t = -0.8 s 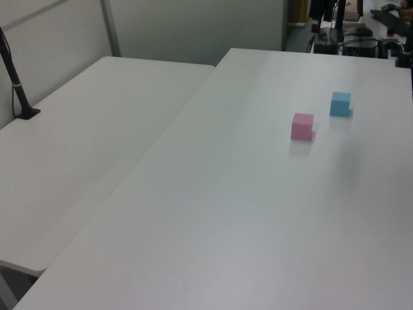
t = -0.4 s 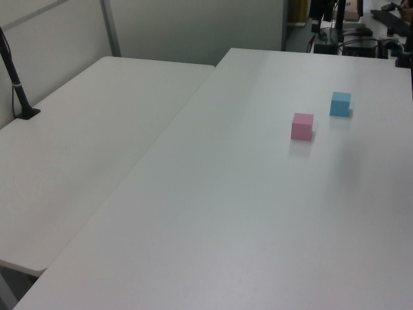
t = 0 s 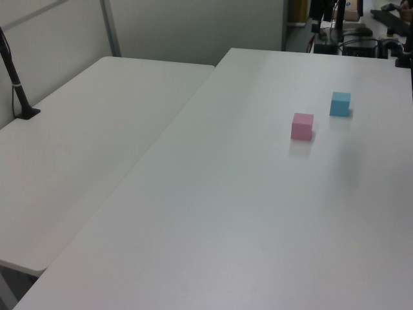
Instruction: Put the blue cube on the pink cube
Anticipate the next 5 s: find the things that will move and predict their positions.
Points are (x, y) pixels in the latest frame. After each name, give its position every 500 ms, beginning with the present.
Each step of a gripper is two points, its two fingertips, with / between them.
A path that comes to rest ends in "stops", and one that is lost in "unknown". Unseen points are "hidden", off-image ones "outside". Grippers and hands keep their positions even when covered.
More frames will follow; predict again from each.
blue cube: (340, 104) (340, 104) (340, 104) (340, 104) (340, 104) (340, 104) (340, 104) (332, 97) (318, 90) (308, 101) (305, 110)
gripper: (327, 22)/(316, 33) (327, 22)/(316, 33) (328, 22)/(326, 34) (338, 46)/(335, 58) (346, 72)/(344, 85) (345, 86)/(343, 99) (341, 94)/(340, 107) (341, 94)/(340, 102) (320, 82)/(318, 89) (309, 96)/(307, 104) (307, 102)/(305, 110)

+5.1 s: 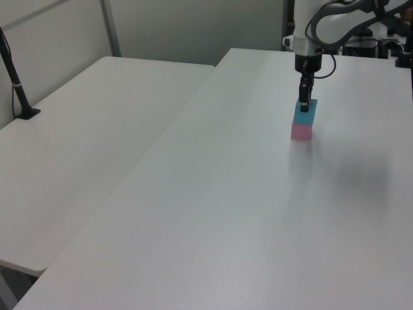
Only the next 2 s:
gripper: (307, 103)/(305, 112) (308, 97)/(301, 110) (320, 53)/(308, 64) (345, 21)/(334, 32) (329, 12)/(316, 21)

